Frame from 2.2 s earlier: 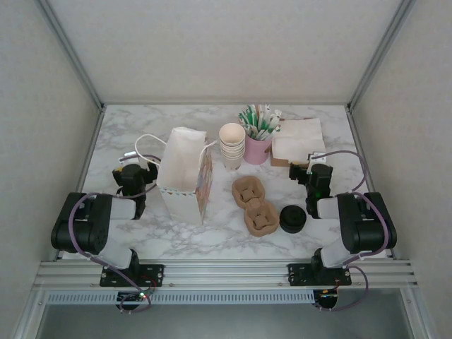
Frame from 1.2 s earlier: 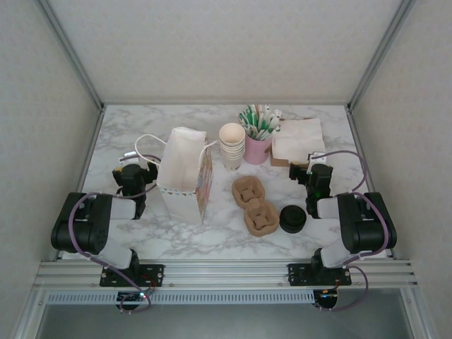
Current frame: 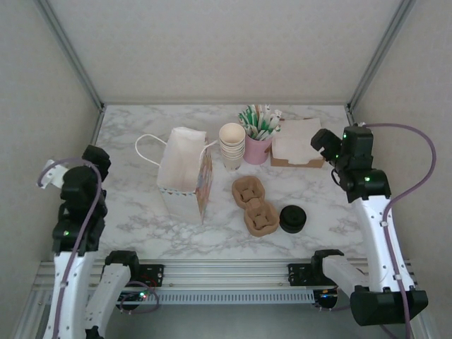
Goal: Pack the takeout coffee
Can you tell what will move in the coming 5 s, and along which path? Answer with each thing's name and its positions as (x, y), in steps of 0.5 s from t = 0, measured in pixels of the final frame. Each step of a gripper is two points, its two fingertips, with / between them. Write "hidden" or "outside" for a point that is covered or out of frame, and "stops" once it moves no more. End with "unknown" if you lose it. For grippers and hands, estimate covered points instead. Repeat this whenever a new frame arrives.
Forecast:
paper coffee cup: (232, 139) (232, 139) (232, 139) (232, 139) (232, 139) (232, 139) (231, 139) (231, 137) (239, 126) (250, 114) (242, 145)
robot's left gripper: (74, 176)/(89, 149) (117, 169)/(137, 159) (121, 174)/(140, 166) (123, 173)/(141, 166) (124, 173)/(141, 166) (124, 173)/(141, 166) (124, 173)/(141, 166) (124, 173)/(141, 166) (123, 173)/(142, 166) (122, 174)/(142, 165) (119, 176)/(136, 167)
robot's right gripper: (321, 137)/(341, 154) (282, 143)/(299, 153) (255, 138)/(265, 144) (242, 136)/(250, 140) (242, 137)/(248, 140) (242, 137)/(246, 140) (243, 136)/(245, 137) (244, 136)/(245, 136) (245, 125)/(245, 125) (263, 112)/(264, 112) (274, 148)/(274, 148)

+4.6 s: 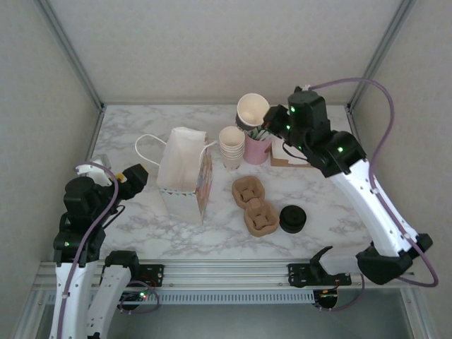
paper coffee cup: (252, 112) (239, 154) (226, 196) (222, 210) (221, 216) (220, 222) (221, 225) stops
robot's left gripper: (121, 174)/(141, 165) (118, 180)/(134, 169) (116, 198)/(129, 186) (125, 210)/(136, 198) (133, 214)/(142, 202) (141, 215)/(149, 204) (148, 212)/(156, 202) (154, 213)/(162, 204) (160, 214)/(169, 207) stops
robot's right gripper: (269, 115)/(269, 115) (271, 157)/(271, 157) (241, 191)/(242, 191) (232, 209)/(233, 209) (233, 214)/(233, 214) (232, 215)/(232, 215) (231, 216)/(237, 215) (250, 194)/(267, 195) (292, 201)/(315, 210) (284, 209)/(307, 218) (283, 210)/(305, 218)

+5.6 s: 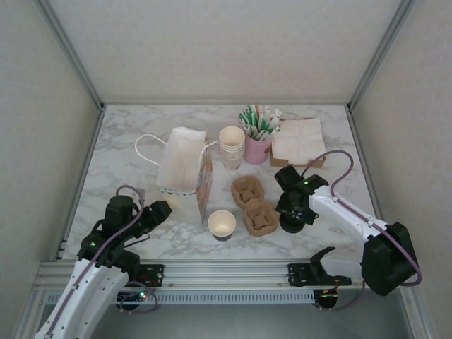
black cup lid: (292, 218) (294, 218) (294, 218) (295, 215) (290, 209) (260, 206) (231, 220) (223, 223) stops
robot's left gripper: (160, 215)/(170, 207) (160, 215)/(170, 207) (160, 214)/(170, 207) (159, 214)/(169, 207) (157, 214)/(167, 206) (152, 216)/(162, 208) stops
robot's right gripper: (285, 210)/(304, 218) (287, 210)/(306, 218) (287, 211)/(306, 220) (288, 211)/(307, 219) (287, 201)/(306, 208) (249, 202)/(270, 200) (219, 222)/(240, 213) (213, 225)/(233, 216) stops

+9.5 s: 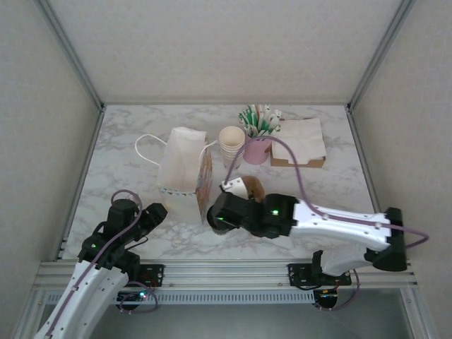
robot's right gripper: (219, 212)/(240, 204) (249, 199)/(268, 190) (253, 206)/(269, 200) (251, 206)/(263, 201) (249, 207)/(261, 201) stops

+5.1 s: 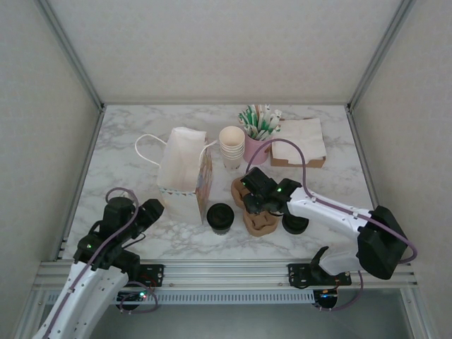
brown pulp cup carrier: (255, 205) (257, 201) (261, 191) (257, 174) (245, 156) (221, 147) (196, 146) (182, 143) (177, 140) (181, 146) (185, 153)
robot's left gripper: (148, 215)/(159, 205) (130, 210)/(142, 200) (136, 201)/(144, 190) (149, 207)/(155, 196) (155, 208)/(161, 198) (163, 212)/(170, 202) (168, 215)/(175, 206) (164, 217)/(172, 207) (148, 204)/(158, 193) (132, 196)/(145, 185) (127, 195)/(140, 185)
robot's right gripper: (250, 203)/(258, 200) (252, 200)/(261, 197) (256, 192)/(265, 190) (253, 170)/(262, 168) (244, 151)/(253, 149) (221, 146)/(230, 143) (188, 147)/(198, 143) (179, 145)/(188, 142) (176, 136)/(185, 135) (174, 146)/(183, 145) (180, 150)/(189, 149)

